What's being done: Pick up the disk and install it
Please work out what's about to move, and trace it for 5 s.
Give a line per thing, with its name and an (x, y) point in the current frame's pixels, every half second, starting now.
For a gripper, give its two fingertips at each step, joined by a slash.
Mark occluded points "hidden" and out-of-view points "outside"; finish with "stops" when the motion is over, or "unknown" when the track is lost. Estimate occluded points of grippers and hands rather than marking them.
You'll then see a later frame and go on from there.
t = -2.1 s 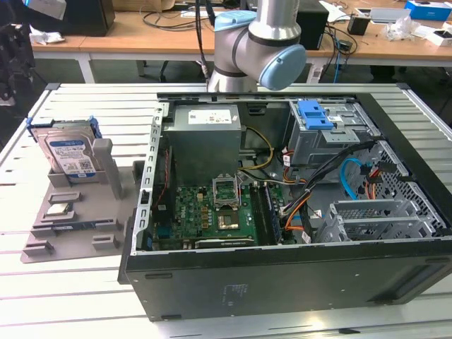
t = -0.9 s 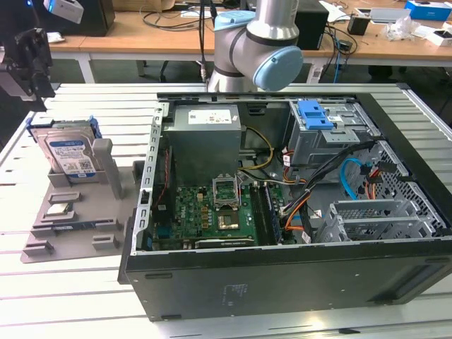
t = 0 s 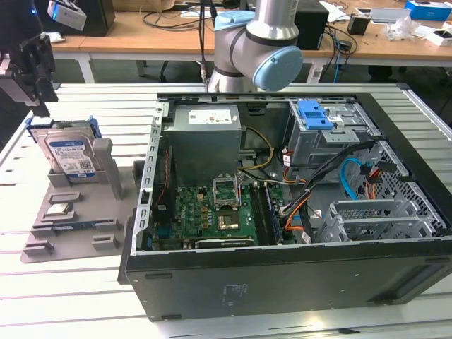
gripper: (52, 102)/(44, 115) (53, 101)/(46, 114) (55, 99)/(48, 112) (56, 100)/(49, 113) (54, 102)/(46, 115) (50, 108)/(42, 122) (50, 113)/(43, 127) (53, 118)/(47, 132) (55, 121)/(49, 135) (58, 126)/(52, 140) (61, 131)/(56, 145)

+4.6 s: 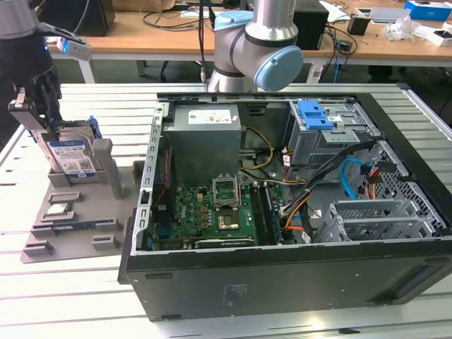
gripper: (59, 127)/(53, 141) (61, 132)/(56, 145) stops

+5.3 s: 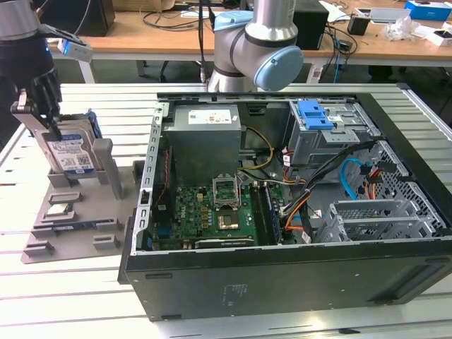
hard disk in blue caddy: (69, 145) (67, 142) (66, 138) (64, 135) (63, 131) (61, 127) (59, 123) (57, 119) (55, 115) (53, 109) (50, 103)
gripper: (59, 131)/(55, 141) (57, 127)/(53, 136) (55, 122)/(51, 132) (53, 118)/(49, 128) (52, 114)/(47, 124) (49, 110)/(45, 119) (47, 106)/(43, 115) (45, 101)/(40, 110) (42, 94)/(37, 103) (39, 88)/(34, 97) (36, 82)/(31, 91)

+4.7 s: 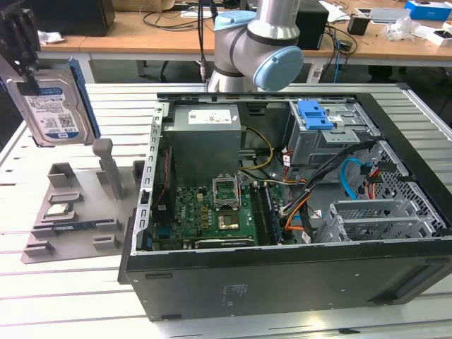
hard disk in blue caddy: (52, 107) (49, 101) (47, 96) (44, 90) (42, 85) (39, 79) (37, 74) (34, 68) (31, 62) (28, 56) (25, 51)
gripper: (38, 85)/(32, 94) (34, 78)/(29, 87) (32, 73)/(26, 82) (29, 66)/(22, 74) (26, 61)/(20, 69) (24, 56)/(18, 64) (22, 51)/(15, 59) (19, 45)/(12, 53) (15, 37)/(8, 45) (12, 30)/(4, 37) (8, 22)/(0, 30)

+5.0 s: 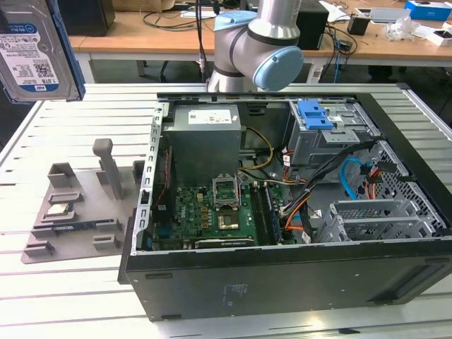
hard disk in blue caddy: (25, 51) (23, 40) (21, 34) (21, 34) (24, 34) (32, 35) (50, 35) (70, 35) (90, 35) (111, 35) (127, 36)
gripper: (8, 22)/(0, 30) (2, 8)/outside (4, 5)/outside (2, 6)/outside (4, 6)/outside (15, 6)/(8, 15) (36, 7)/(30, 15) (56, 7)/(51, 16) (76, 8)/(72, 16) (98, 8)/(95, 17) (113, 8)/(110, 17)

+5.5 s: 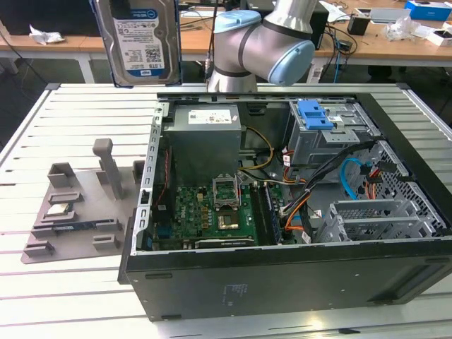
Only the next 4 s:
hard disk in blue caddy: (140, 36) (156, 36) (173, 36) (190, 37) (206, 37) (216, 37) (225, 38) (233, 39) (242, 39)
gripper: (129, 9)/(128, 17) (144, 9)/(143, 18) (163, 10)/(163, 18) (181, 10)/(182, 19) (196, 11)/(198, 19) (213, 11)/(215, 19) (228, 12)/(231, 20) (236, 12)/(240, 20) (237, 12)/(240, 21)

